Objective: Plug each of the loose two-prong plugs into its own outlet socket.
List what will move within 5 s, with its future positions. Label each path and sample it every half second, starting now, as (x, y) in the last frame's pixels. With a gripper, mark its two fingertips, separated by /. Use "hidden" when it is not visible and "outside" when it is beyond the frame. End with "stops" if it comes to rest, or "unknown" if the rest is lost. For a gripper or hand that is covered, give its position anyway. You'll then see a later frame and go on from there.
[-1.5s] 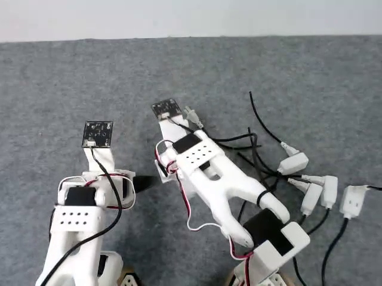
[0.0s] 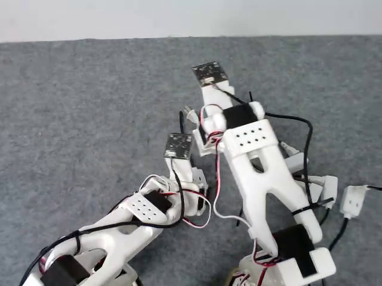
white outlet socket with black cord: (193, 164) (193, 164) (193, 164) (193, 164) (191, 164) (182, 164) (173, 164) stops
left gripper: (191, 191)/(209, 191) (187, 189)/(220, 187) (184, 187)/(231, 183) (186, 186)/(218, 184) (185, 185)/(205, 185) (174, 182)/(192, 184) (163, 181)/(185, 184) (153, 179)/(196, 181) (139, 173)/(167, 174) (132, 170)/(142, 171) (129, 169)/(140, 169)
right gripper: (224, 145)/(214, 149) (225, 145)/(215, 148) (226, 144)/(216, 148) (227, 144)/(217, 147) (228, 144)/(218, 147) (228, 144)/(217, 147) (226, 144)/(216, 148) (224, 146)/(213, 150) (219, 140)/(209, 145) (214, 133)/(205, 139) (210, 129)/(202, 135)

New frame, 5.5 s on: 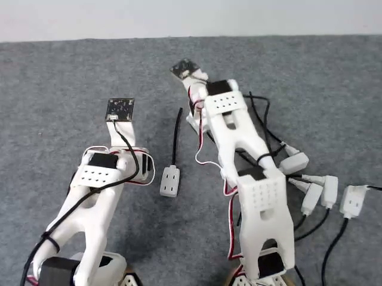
white two-prong plug with black cord: (215, 137) (230, 169) (230, 191) (230, 191) (230, 192) (232, 197) stops
right gripper: (210, 128)/(204, 133) (208, 161)/(207, 167) (214, 181)/(213, 187) (217, 168)/(213, 174) (245, 191)/(237, 193) (248, 189)/(239, 191) (235, 192)/(226, 193) (223, 195)/(213, 196) (224, 199)/(214, 200) (222, 197)/(212, 198) (224, 195)/(215, 196)

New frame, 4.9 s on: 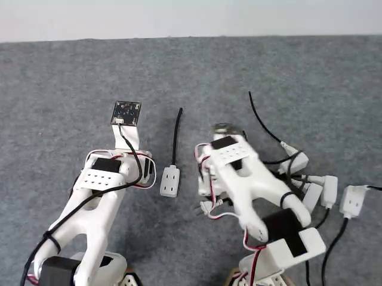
white two-prong plug with black cord: (232, 197) (232, 197) (232, 197) (232, 197) (231, 193) (222, 172) (215, 164) (215, 164) (215, 165) (212, 166) (211, 167)
right gripper: (223, 196)/(213, 197) (231, 193)/(222, 193) (239, 190)/(231, 189) (246, 188)/(239, 187) (246, 184)/(239, 185) (236, 161)/(230, 165) (230, 155)/(223, 160) (238, 159)/(229, 163) (231, 182)/(223, 186) (225, 186)/(217, 190) (221, 187)/(212, 191)

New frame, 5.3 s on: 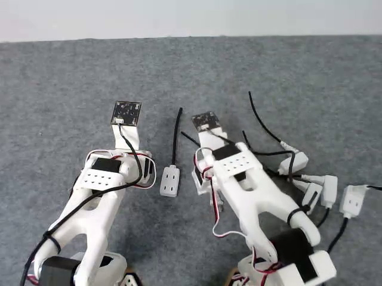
white two-prong plug with black cord: (211, 167) (211, 167) (211, 167) (211, 168) (212, 169) (218, 166) (218, 166) (219, 166) (223, 166) (226, 166) (227, 167)
right gripper: (220, 186)/(211, 189) (221, 189)/(213, 192) (223, 188)/(214, 192) (224, 188)/(215, 192) (227, 189)/(218, 192) (238, 184)/(229, 187) (235, 184)/(224, 187) (231, 189)/(220, 193) (236, 191)/(227, 194) (240, 189)/(231, 193) (239, 186)/(230, 190)

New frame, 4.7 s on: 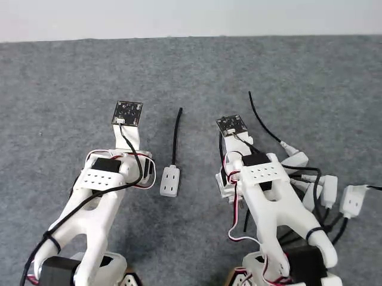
white two-prong plug with black cord: (226, 166) (227, 167) (227, 167) (225, 166) (208, 151) (194, 145) (191, 164) (194, 152) (188, 151) (181, 153) (182, 153)
left gripper: (137, 172)/(147, 173) (137, 172)/(147, 173) (137, 172)/(147, 173) (137, 172)/(147, 173) (136, 169)/(145, 172) (137, 172)/(145, 176) (146, 189)/(152, 196) (135, 176)/(142, 179) (122, 167)/(131, 168) stops
right gripper: (240, 189)/(231, 192) (238, 184)/(229, 188) (238, 186)/(229, 190) (235, 185)/(227, 189) (218, 174)/(209, 178) (202, 166)/(193, 172) (191, 170)/(182, 175) (190, 165)/(180, 168) (182, 173)/(172, 176) (178, 176)/(168, 180) (179, 175)/(169, 179)

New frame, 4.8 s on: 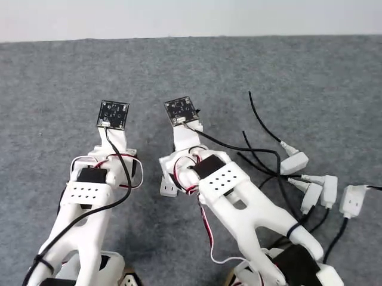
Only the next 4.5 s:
white outlet socket with black cord: (173, 164) (175, 166) (174, 167) (173, 167) (181, 161) (189, 156) hidden hidden (351, 162) (351, 162)
white two-prong plug with black cord: (181, 152) (183, 155) (177, 159) (171, 162) (185, 150) (198, 139) hidden hidden hidden (371, 188)
left gripper: (122, 166)/(131, 167) (121, 166)/(131, 167) (121, 166)/(131, 167) (96, 154)/(107, 151) (86, 149)/(97, 145) (91, 151)/(102, 147) (104, 155)/(115, 154) (109, 157)/(119, 157) (80, 153)/(88, 151) (85, 179)/(93, 178)
right gripper: (178, 175)/(168, 178) (180, 177)/(171, 180) (178, 181)/(169, 185) (176, 188)/(167, 193) (189, 181)/(181, 186) (228, 175)/(220, 178) (296, 179)/(288, 177) (350, 182)/(341, 176) (326, 186)/(315, 179) (276, 199)/(264, 198)

